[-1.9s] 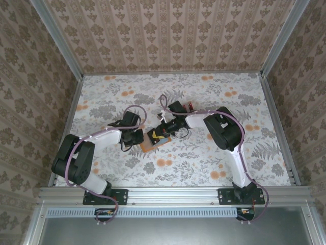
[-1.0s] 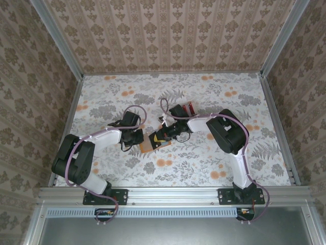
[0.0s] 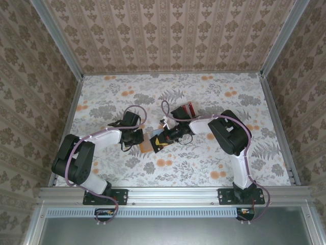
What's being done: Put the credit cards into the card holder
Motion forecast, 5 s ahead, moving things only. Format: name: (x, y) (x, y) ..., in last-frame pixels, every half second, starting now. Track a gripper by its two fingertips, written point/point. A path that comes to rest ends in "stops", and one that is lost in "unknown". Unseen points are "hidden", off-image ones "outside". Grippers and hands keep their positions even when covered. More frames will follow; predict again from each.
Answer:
black credit card: (157, 143) (155, 142) (156, 140) (154, 138) (153, 138) (152, 139) (151, 139) (151, 139) (152, 139) (152, 140) (150, 141)
robot's right gripper: (156, 144)/(156, 144) (154, 142)/(154, 142) (156, 139)/(156, 139) (154, 139)/(154, 139) (152, 138)/(152, 138) (151, 139)/(151, 139) (151, 139)/(151, 139) (151, 140)/(151, 140) (152, 142)/(156, 141) (154, 143)/(158, 141) (151, 146)/(156, 144)

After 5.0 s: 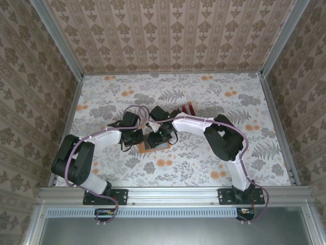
orange card holder: (154, 142) (153, 142) (153, 142) (153, 143) (152, 143) (153, 143) (155, 141) (161, 139) stops
black credit card: (150, 141) (149, 142) (148, 143) (147, 145) (147, 145) (148, 146) (158, 145) (167, 140) stops
robot's left gripper: (139, 140)/(139, 140) (132, 142)/(133, 142) (133, 144)/(134, 144) (133, 144)/(133, 144) (128, 129)/(129, 129) (136, 137)/(136, 137) (147, 151)/(147, 151) (155, 146)/(156, 146) (148, 129)/(153, 128) (163, 115)/(170, 114) (171, 116)/(177, 115)
robot's right gripper: (151, 146)/(156, 144) (151, 146)/(157, 143) (148, 150)/(153, 147) (144, 148)/(149, 145) (157, 148)/(162, 145) (162, 149)/(167, 148) (150, 129)/(155, 129) (153, 126)/(159, 125) (180, 106)/(187, 106) (194, 105)/(202, 106) (186, 108)/(193, 109)

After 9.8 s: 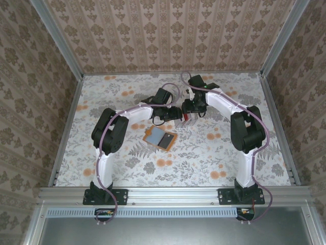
black credit card: hidden hidden hidden hidden (199, 98) (190, 96) (181, 93) (179, 97) (178, 100) (176, 106) (175, 116)
robot's left gripper: (175, 118)/(181, 117) (175, 118)/(181, 117) (175, 118)/(181, 117) (175, 118)/(181, 117) (176, 111)/(183, 109) (179, 99)/(184, 96) (179, 96)/(180, 95) (176, 98)/(176, 98) (176, 102)/(176, 102) (166, 105)/(169, 104) (156, 119)/(161, 118)
robot's right gripper: (185, 112)/(193, 112) (185, 109)/(193, 109) (189, 108)/(193, 108) (194, 106)/(194, 106) (199, 99)/(200, 99) (186, 96)/(186, 96) (183, 95)/(183, 95) (186, 95)/(188, 98) (181, 101)/(182, 102) (180, 106)/(180, 106) (177, 120)/(177, 120)

